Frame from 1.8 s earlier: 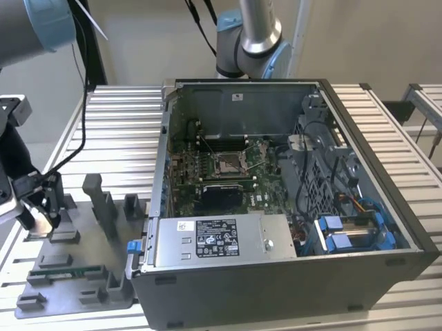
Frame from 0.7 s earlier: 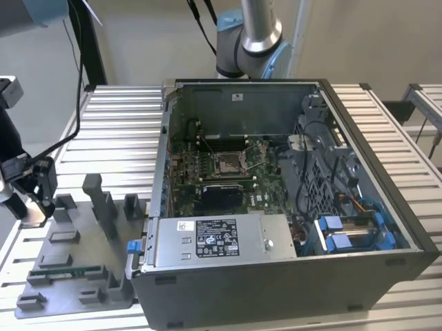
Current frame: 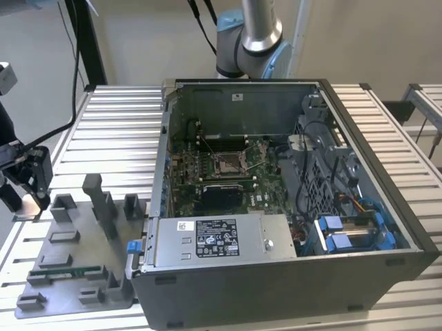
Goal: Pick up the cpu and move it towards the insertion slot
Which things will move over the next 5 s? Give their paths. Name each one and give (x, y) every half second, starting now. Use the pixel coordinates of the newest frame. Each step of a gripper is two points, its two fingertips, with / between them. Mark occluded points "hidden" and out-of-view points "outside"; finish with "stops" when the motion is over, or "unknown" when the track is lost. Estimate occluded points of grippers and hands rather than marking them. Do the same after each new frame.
square silver CPU chip: (28, 208) (24, 203) (19, 196) (14, 189) (10, 182) (6, 173) (3, 165) (0, 158) (0, 153) hidden hidden
black two-finger gripper: (16, 208)/(44, 206) (12, 204)/(41, 201) (6, 197)/(37, 195) (2, 190)/(32, 188) (0, 182)/(28, 180) (0, 173)/(22, 171) (0, 164)/(17, 163) (0, 156)/(12, 154) (0, 149)/(8, 148) stops

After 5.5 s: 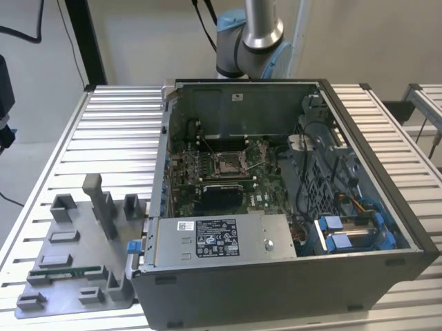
square silver CPU chip: (0, 150) (1, 147) (4, 145) (10, 144) (17, 143) (26, 143) (35, 142) (46, 142) (57, 141) (67, 141) (76, 140)
black two-finger gripper: (0, 146)/(7, 145) (0, 145)/(13, 144) (0, 145)/(19, 144) (0, 144)/(28, 144) (3, 144)/(37, 143) (10, 144)/(46, 143) (20, 143)/(55, 143) (31, 143)/(65, 142) (42, 142)/(75, 142) (52, 142)/(85, 142) (62, 141)/(95, 141)

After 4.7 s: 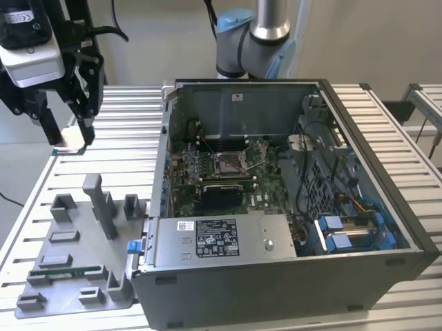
square silver CPU chip: (70, 141) (80, 140) (90, 140) (99, 139) (109, 139) (119, 138) (128, 138) (137, 137) (146, 136) (155, 136) (163, 136)
black two-finger gripper: (56, 141)/(89, 141) (66, 141)/(99, 141) (76, 140)/(108, 141) (85, 140)/(117, 141) (95, 139)/(127, 141) (104, 139)/(136, 140) (113, 139)/(145, 140) (122, 138)/(154, 140) (131, 138)/(163, 139) (139, 138)/(172, 139) (148, 138)/(180, 139)

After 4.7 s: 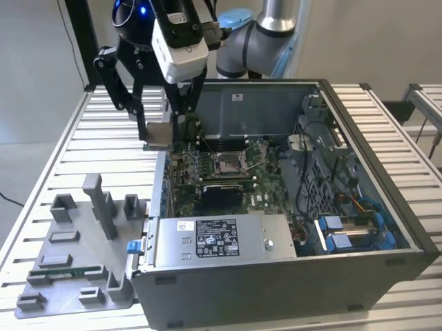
square silver CPU chip: (158, 136) (167, 136) (175, 135) (184, 135) (192, 135) (200, 135) (207, 135) (215, 135) (221, 134) (227, 134) (233, 134)
black two-finger gripper: (143, 138)/(175, 139) (151, 138)/(184, 139) (159, 138)/(192, 139) (167, 137)/(200, 139) (175, 137)/(208, 139) (183, 137)/(215, 139) (191, 136)/(223, 138) (199, 136)/(230, 138) (205, 136)/(236, 138) (212, 135)/(242, 137) (218, 135)/(248, 137)

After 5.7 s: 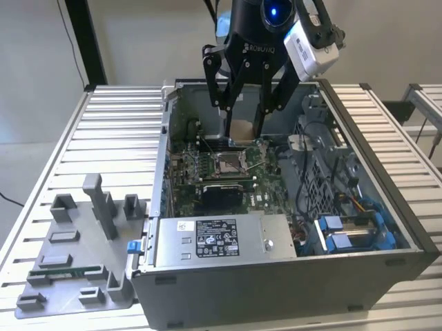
square silver CPU chip: (242, 133) (241, 127) (240, 119) (239, 112) (239, 109) (240, 109) (240, 107) (240, 105) (240, 103) (240, 99) (240, 94)
black two-finger gripper: (227, 134)/(257, 137) (226, 129)/(255, 131) (226, 121)/(253, 123) (225, 114)/(253, 115) (226, 111)/(253, 113) (227, 111)/(253, 112) (227, 109)/(253, 111) (227, 107)/(253, 109) (228, 105)/(253, 107) (228, 101)/(253, 103) (228, 96)/(252, 97)

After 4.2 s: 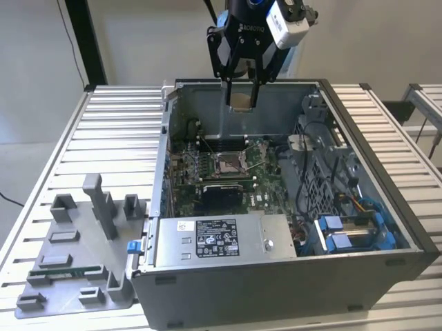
square silver CPU chip: (240, 103) (240, 97) (240, 93) (238, 90) (237, 87) stops
black two-finger gripper: (228, 104)/(253, 106) (228, 99)/(253, 101) (227, 95)/(251, 96) (226, 92)/(250, 93) (225, 89)/(249, 90) stops

